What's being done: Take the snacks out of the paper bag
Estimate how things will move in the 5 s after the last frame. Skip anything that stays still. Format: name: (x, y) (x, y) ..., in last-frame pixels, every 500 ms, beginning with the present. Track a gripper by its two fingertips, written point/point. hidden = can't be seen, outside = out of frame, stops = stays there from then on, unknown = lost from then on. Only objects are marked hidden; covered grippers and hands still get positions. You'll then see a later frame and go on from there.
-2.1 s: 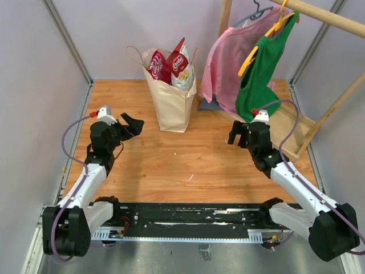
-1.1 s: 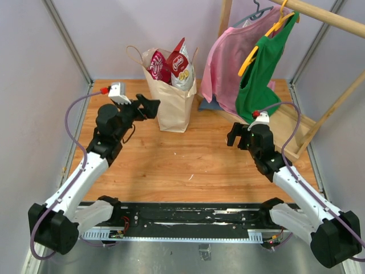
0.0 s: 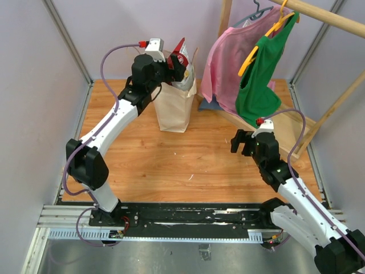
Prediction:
white and red chips bag: (180, 70) (181, 64) (158, 47) (126, 36) (104, 56) (115, 87) (130, 99) (121, 102) (111, 96) (109, 97) (108, 97)
robot's left gripper: (168, 66)/(185, 66) (178, 59)/(178, 59) (166, 22)/(166, 22) (89, 5)/(90, 5) (91, 42)/(91, 42) (111, 72)/(111, 72) (112, 97)/(112, 97) (100, 101)/(100, 101) (91, 108)/(96, 94) (98, 123)/(106, 108) (116, 97)/(131, 88)
robot's right gripper: (232, 139)/(253, 141) (235, 142)/(256, 143) (235, 142)/(255, 144) (233, 145)/(253, 145) (232, 146)/(252, 146) (230, 148)/(250, 149) (230, 150)/(250, 150) (229, 152)/(249, 151) (229, 151)/(249, 150) (227, 153)/(246, 153) (227, 153)/(246, 152)

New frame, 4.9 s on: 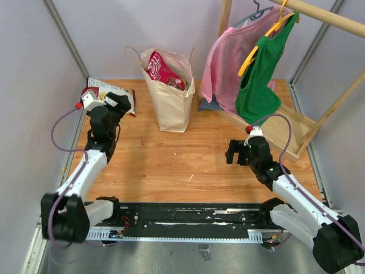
pink snack bag: (165, 74) (165, 74) (165, 74) (165, 74) (165, 74) (165, 74) (164, 70) (140, 52) (85, 66) (90, 98) (97, 112)
robot's left gripper: (111, 107)/(125, 96) (134, 57)/(153, 54) (148, 66)/(163, 65) (143, 66)/(158, 65) (147, 66)/(156, 66) (153, 66)/(153, 66) (155, 61)/(155, 61) (133, 37)/(133, 37) (74, 42)/(74, 42) (83, 85)/(83, 85) (92, 120)/(92, 120)

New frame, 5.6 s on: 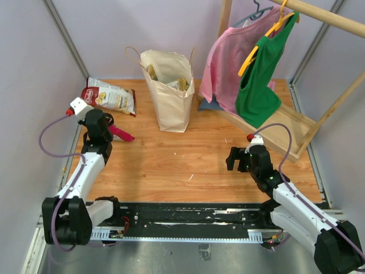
pink snack bag: (106, 128) (103, 131) (101, 136) (100, 139) (100, 139) (99, 139) (97, 141) (99, 139) (102, 134) (104, 130) (104, 126)
robot's left gripper: (94, 113)/(95, 113) (96, 127)/(96, 126) (92, 137)/(103, 121) (81, 120)/(96, 106) (114, 132)/(120, 128) (106, 145)/(111, 139) (104, 150)/(107, 144) (109, 147)/(111, 141) (111, 142)/(114, 136) (113, 138)/(115, 132) (115, 135)/(121, 121)
robot's right gripper: (227, 159)/(246, 159) (226, 161)/(244, 161) (225, 161)/(243, 161) (223, 162)/(241, 161) (219, 162)/(236, 159) (218, 163)/(235, 159) (218, 163)/(235, 159) (218, 163)/(235, 160) (218, 164)/(234, 161) stops

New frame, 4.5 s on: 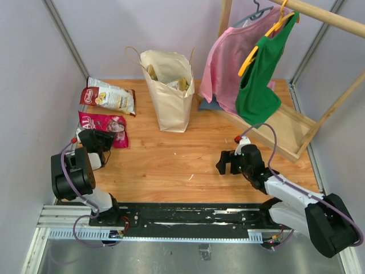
robot's left gripper: (113, 138)/(115, 133) (115, 135)/(120, 122) (115, 112)/(128, 100) (130, 80)/(151, 73) (153, 56)/(172, 55) (164, 74)/(176, 75) (161, 83)/(179, 85) (164, 93)/(176, 95) (169, 89)/(170, 89) (157, 63)/(157, 63) (150, 67)/(172, 69)

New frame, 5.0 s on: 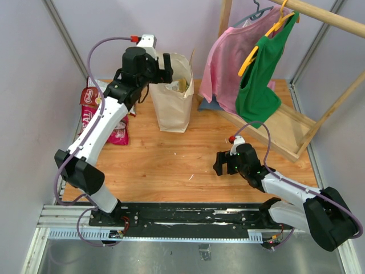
brown paper bag: (170, 91) (170, 91) (170, 91) (170, 91) (170, 91) (171, 92) (172, 93) (174, 97) (170, 103) (166, 107) (166, 107)
gold snack packet: hidden hidden hidden hidden hidden hidden (159, 84) (160, 88) (157, 95) (155, 98) (154, 99)
gold snack packet with white label: (177, 88) (177, 88) (177, 88) (177, 88) (177, 88) (176, 91) (174, 93) (174, 98) (171, 105) (169, 108) (168, 108)
robot's left gripper: (151, 69)/(172, 70) (150, 82)/(170, 81) (143, 89)/(159, 77) (156, 91)/(164, 71) (165, 94)/(171, 78) (168, 92)/(170, 87) (163, 100)/(163, 100) (162, 116)/(162, 116) (151, 116)/(151, 116) (149, 102)/(150, 102) (133, 90)/(151, 86)
robot's right gripper: (214, 166)/(231, 162) (214, 166)/(230, 162) (214, 166)/(230, 162) (214, 166)/(230, 162) (214, 167)/(231, 162) (214, 166)/(230, 161) (214, 166)/(230, 162) (213, 167)/(229, 162) (209, 167)/(226, 161) (189, 160)/(205, 152) (173, 152)/(189, 142)

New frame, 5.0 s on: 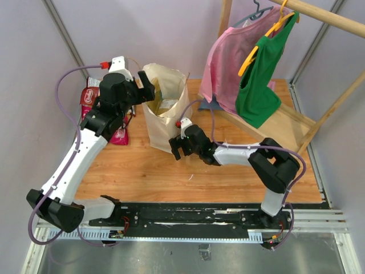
brown paper bag: (166, 107) (161, 100) (155, 92) (153, 88) (153, 88) (153, 88) (153, 88) (154, 90) (158, 94) (169, 109) (180, 123)
gold snack packet: (154, 99) (150, 90) (146, 81) (144, 79) (144, 79) (144, 79) (144, 79) (147, 80) (153, 83) (169, 97) (185, 111)
gold snack packet with white label: (168, 108) hidden hidden hidden hidden hidden hidden hidden (165, 97) (174, 110) (183, 123)
robot's left gripper: (133, 90)/(153, 86) (110, 91)/(130, 84) (115, 108)/(133, 99) (120, 107)/(136, 99) (120, 106)/(137, 99) (115, 106)/(133, 101) (115, 109)/(133, 103) (118, 114)/(136, 108) (121, 117)/(138, 110) (122, 119)/(139, 113) (133, 140)/(147, 133)
robot's right gripper: (172, 151)/(187, 141) (160, 145)/(174, 136) (148, 126)/(164, 118) (177, 80)/(199, 75) (165, 91)/(177, 72) (165, 81)/(171, 62) (152, 72)/(155, 58) (157, 66)/(157, 65) (192, 108)/(193, 107) (206, 153)/(207, 153) (213, 168)/(227, 159)

